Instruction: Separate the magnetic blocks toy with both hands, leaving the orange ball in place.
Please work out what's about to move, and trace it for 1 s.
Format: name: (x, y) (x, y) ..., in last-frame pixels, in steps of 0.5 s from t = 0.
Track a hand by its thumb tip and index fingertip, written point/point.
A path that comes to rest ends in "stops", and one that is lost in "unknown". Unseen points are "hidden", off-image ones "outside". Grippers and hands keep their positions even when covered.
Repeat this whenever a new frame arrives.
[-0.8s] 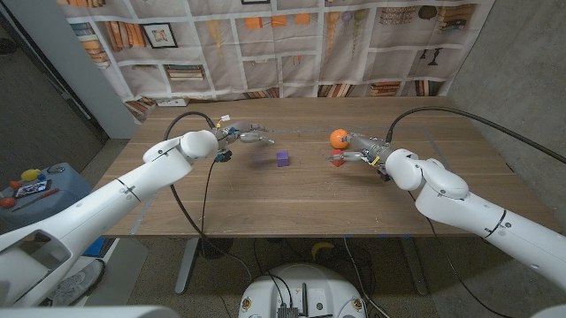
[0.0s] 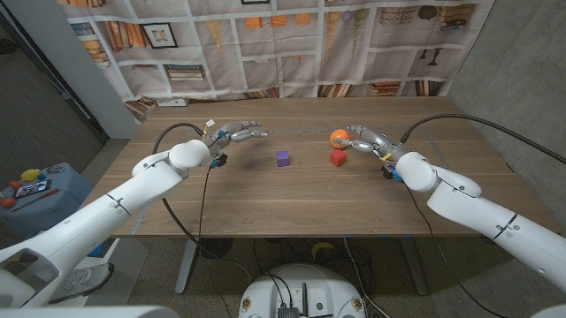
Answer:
left robot hand: (267, 134)/(261, 125) (264, 130)/(257, 122) (259, 125)/(254, 119)
right robot hand: (333, 140)/(347, 128) (344, 129)/(354, 123) (356, 120)/(363, 117)

